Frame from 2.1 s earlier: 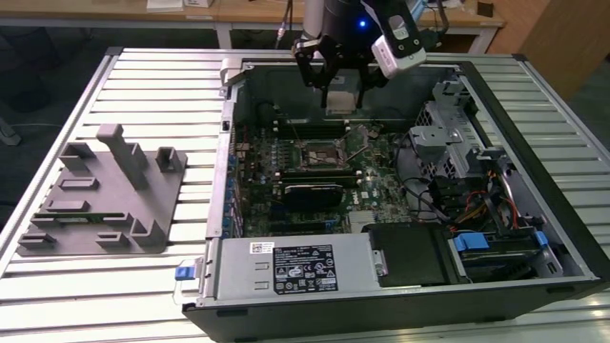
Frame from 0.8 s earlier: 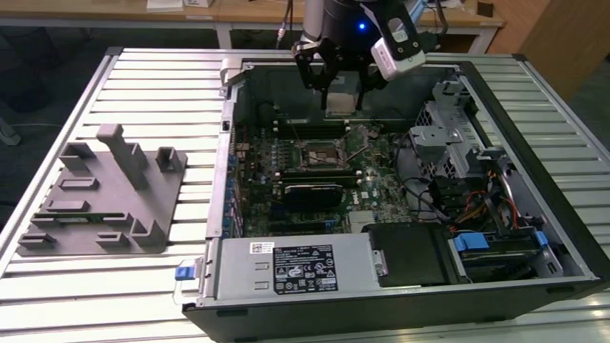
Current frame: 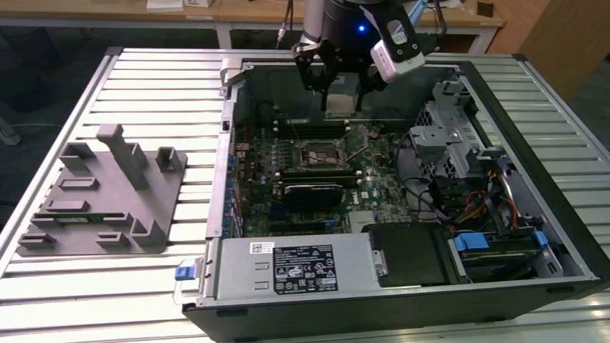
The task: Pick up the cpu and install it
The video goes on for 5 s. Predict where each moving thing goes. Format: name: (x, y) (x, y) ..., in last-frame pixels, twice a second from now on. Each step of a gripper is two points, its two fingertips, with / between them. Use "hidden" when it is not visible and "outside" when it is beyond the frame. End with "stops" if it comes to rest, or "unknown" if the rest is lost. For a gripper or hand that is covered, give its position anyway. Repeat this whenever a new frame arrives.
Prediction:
silver square CPU: (340, 106) (340, 107) (340, 108) (340, 109) (339, 110) (339, 112) (339, 114) (339, 115) (339, 117) (338, 119) (338, 125)
gripper: (353, 107)/(324, 107) (353, 108)/(324, 108) (353, 109)/(324, 109) (353, 110)/(324, 110) (353, 111)/(324, 111) (352, 113)/(323, 113) (352, 115)/(323, 115) (352, 117)/(323, 117) (351, 119)/(323, 119) stops

